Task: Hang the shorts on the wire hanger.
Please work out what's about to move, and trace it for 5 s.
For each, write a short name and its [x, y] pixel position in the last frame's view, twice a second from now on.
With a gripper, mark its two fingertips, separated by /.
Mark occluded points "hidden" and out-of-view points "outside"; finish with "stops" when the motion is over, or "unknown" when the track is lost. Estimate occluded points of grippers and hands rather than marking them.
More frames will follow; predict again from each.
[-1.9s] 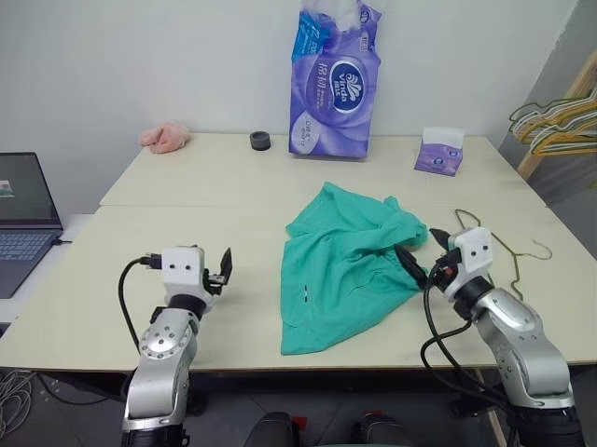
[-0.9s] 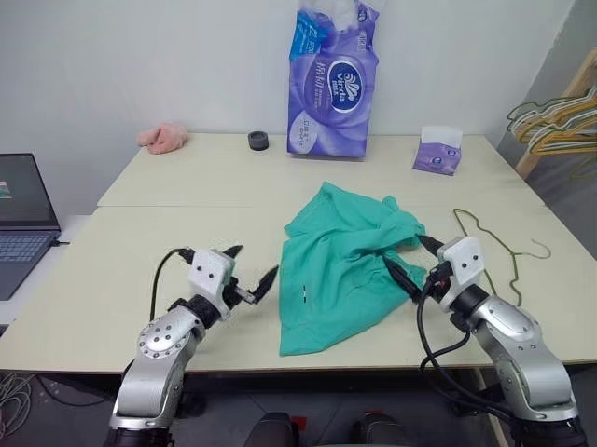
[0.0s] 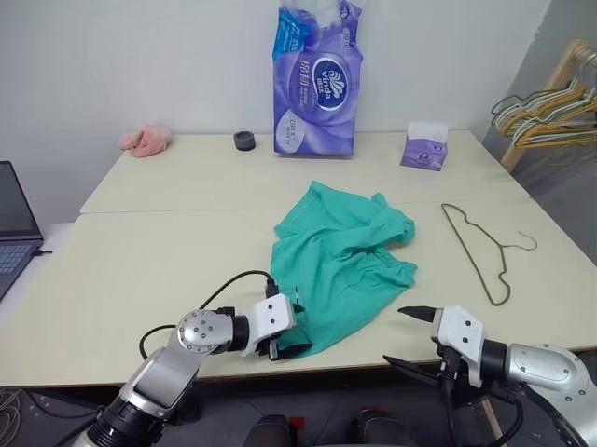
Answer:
green shorts: [336, 264] [338, 258] [338, 250] [335, 249] [330, 282] [325, 237] [320, 55] [314, 184] [313, 281] [328, 219] [326, 149]
olive wire hanger: [488, 250] [488, 250] [482, 247] [481, 247] [479, 246] [477, 243] [477, 237] [458, 229] [475, 239] [468, 233] [455, 225]
left gripper: [305, 309]/[312, 345] [307, 301]/[311, 310] [302, 274]/[306, 278] [286, 261]/[290, 266] [267, 314]/[269, 320] [253, 356]/[255, 363] outside [235, 310]/[239, 318] [223, 363]/[226, 372] [275, 184]/[277, 189] [229, 166]/[230, 170]
right gripper: [382, 356]/[397, 310] [396, 325]/[411, 282] [393, 294]/[401, 259] [391, 273]/[393, 261] [400, 306]/[400, 302] [413, 331]/[413, 327] outside [387, 247]/[388, 243] [401, 293]/[401, 290] [388, 142]/[388, 137] [407, 164]/[407, 160]

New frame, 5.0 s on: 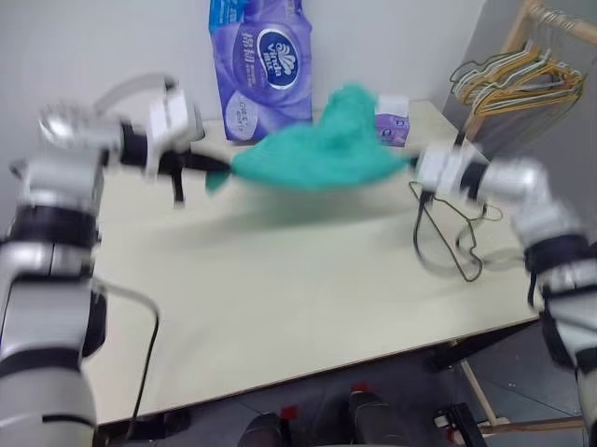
green shorts: [326, 149] [316, 245] [315, 290] [316, 297] [313, 301] [309, 301] [307, 301] [314, 295] [320, 294] stops
olive wire hanger: [455, 225] [463, 232] [466, 235] [469, 237] [466, 235] [461, 232] stops
left gripper: [229, 166]/[230, 170] [233, 311]/[235, 319] [245, 365]/[246, 383] [264, 350]/[259, 390] [285, 311]/[283, 356] [286, 274]/[293, 309] [282, 268]/[291, 302] [281, 262]/[292, 296] [288, 260]/[299, 293] [293, 259]/[305, 292] [307, 244]/[320, 280]
right gripper: [407, 164]/[407, 160] [403, 264]/[403, 261] [415, 312]/[413, 299] [442, 324]/[431, 289] [433, 300]/[437, 264] [394, 257]/[417, 247] [382, 243]/[394, 241] [382, 216]/[385, 213] [385, 219]/[395, 196] [390, 273]/[409, 246] [418, 279]/[442, 254]

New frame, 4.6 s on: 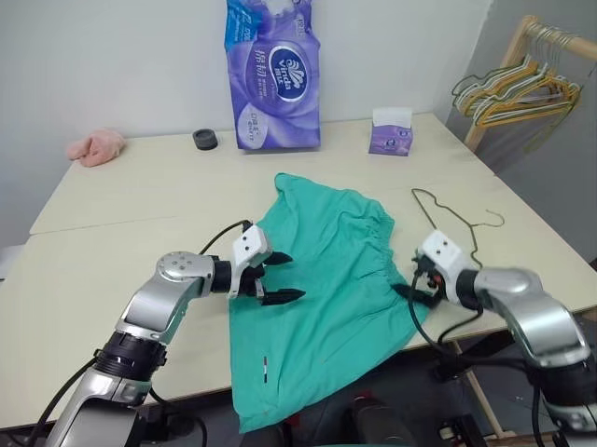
green shorts: [318, 295] [323, 297] [328, 299] [328, 300] [329, 300] [326, 300] stops
olive wire hanger: [457, 231] [457, 231] [458, 231] [457, 228] [462, 225] [442, 199] [347, 221] [332, 230] [331, 227] [332, 228] [340, 245]
left gripper: [294, 259]/[306, 292] [310, 241]/[323, 276] [327, 222]/[341, 260] [330, 218]/[344, 256] [323, 214]/[339, 251] [297, 177]/[318, 207] [275, 214]/[286, 240] [285, 260]/[288, 287] [284, 268]/[286, 278] [286, 267]/[288, 272] [289, 266]/[291, 271]
right gripper: [391, 286]/[412, 259] [424, 277]/[450, 253] [458, 269]/[487, 247] [471, 267]/[493, 250] [478, 268]/[487, 260] [474, 245]/[478, 239] [411, 221]/[411, 215] [391, 220]/[392, 215] [391, 217]/[391, 213] [394, 242]/[398, 218] [407, 272]/[418, 243]

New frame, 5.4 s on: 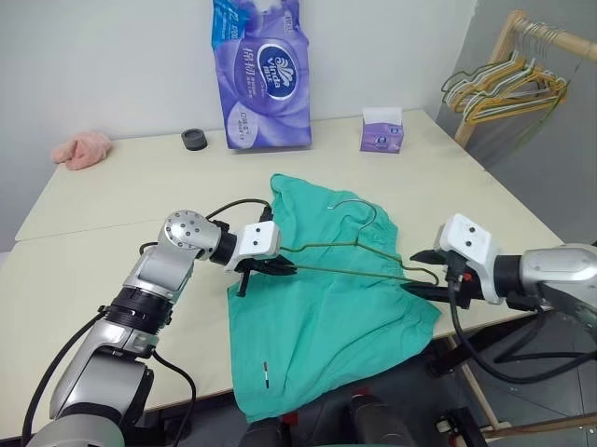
olive wire hanger: [351, 254] [353, 262] [354, 263] [352, 261] [385, 242] [449, 262] [462, 269] [438, 262] [422, 259] [406, 257] [402, 240]
left gripper: [295, 266]/[297, 272] [295, 267]/[297, 273] [296, 268]/[298, 273] [304, 262]/[303, 279] [288, 220]/[295, 243] [297, 241]/[302, 266] [302, 250]/[305, 275] [298, 241]/[303, 266] [298, 234]/[303, 260] [298, 228]/[304, 253] [296, 223]/[303, 248]
right gripper: [400, 285]/[409, 258] [396, 300]/[409, 264] [395, 293]/[400, 282] [393, 294]/[397, 290] [419, 293]/[422, 288] [470, 330]/[474, 326] [484, 340]/[487, 336] [465, 329]/[468, 324] [451, 324]/[454, 320] [437, 319]/[439, 316] [418, 297]/[421, 293]

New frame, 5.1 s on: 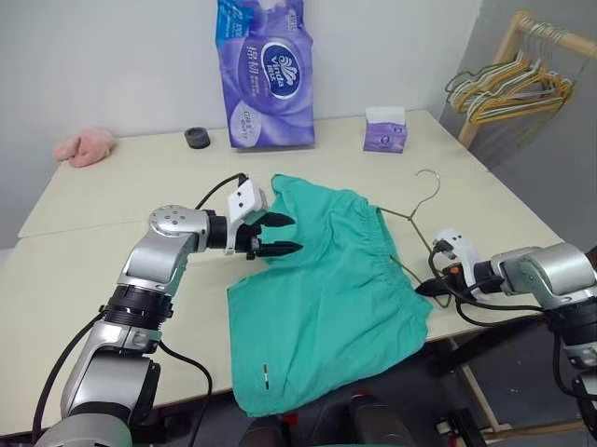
green shorts: [323, 298] [315, 293] [308, 305] [306, 308] [306, 309] [306, 310] [306, 310] [308, 309] [311, 312] [317, 310] [319, 309]
olive wire hanger: [401, 237] [375, 217] [346, 240] [336, 242] [330, 243] [331, 248] [332, 252] [335, 250] [333, 252] [324, 261] [325, 266]
left gripper: [296, 222]/[303, 247] [274, 168]/[295, 199] [286, 194]/[284, 237] [301, 223]/[294, 268] [295, 249]/[297, 253] [293, 253]/[295, 257] [293, 255]/[295, 260] [295, 254]/[297, 259] [292, 256]/[294, 260] [281, 263]/[283, 267] [281, 266]/[283, 271]
right gripper: [414, 291]/[417, 288] [404, 263]/[407, 258] [392, 266]/[395, 262] [386, 266]/[389, 262] [384, 266]/[387, 262] [390, 291]/[401, 273] [399, 318]/[420, 287] [382, 317]/[408, 299] [399, 304]/[402, 300] [408, 298]/[410, 294] [410, 303]/[413, 299]

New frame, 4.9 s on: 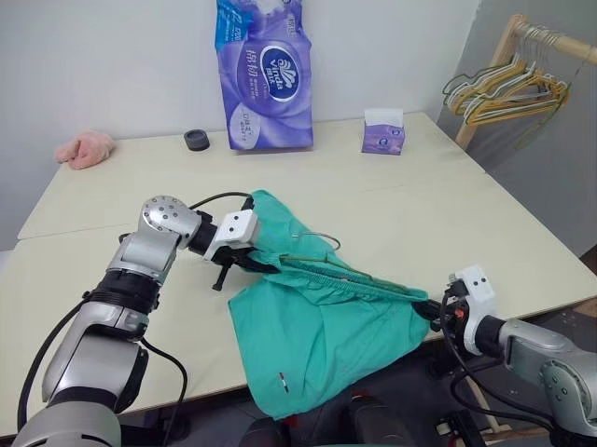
green shorts: [318, 310] [324, 306] [331, 302] [335, 300] [339, 304] [339, 305] [338, 306] [336, 303] [336, 301] [346, 304] [353, 306]
olive wire hanger: [323, 266] [332, 265] [341, 263] [343, 262] [347, 268] [347, 270] [346, 269] [342, 267] [343, 259] [353, 255] [360, 258]
left gripper: [279, 267]/[281, 272] [289, 262]/[291, 266] [298, 256]/[300, 261] [303, 259]/[304, 264] [307, 264]/[309, 269] [308, 266]/[310, 271] [307, 266]/[309, 271] [301, 260]/[303, 265] [300, 247]/[305, 267] [291, 241]/[295, 267] [287, 241]/[289, 259]
right gripper: [411, 305]/[414, 302] [404, 295]/[407, 290] [396, 284]/[400, 279] [385, 278]/[392, 264] [401, 304]/[418, 274] [396, 314]/[421, 281] [385, 307]/[401, 288] [383, 302]/[390, 294] [386, 299]/[390, 294] [396, 299]/[400, 294] [404, 304]/[408, 299]

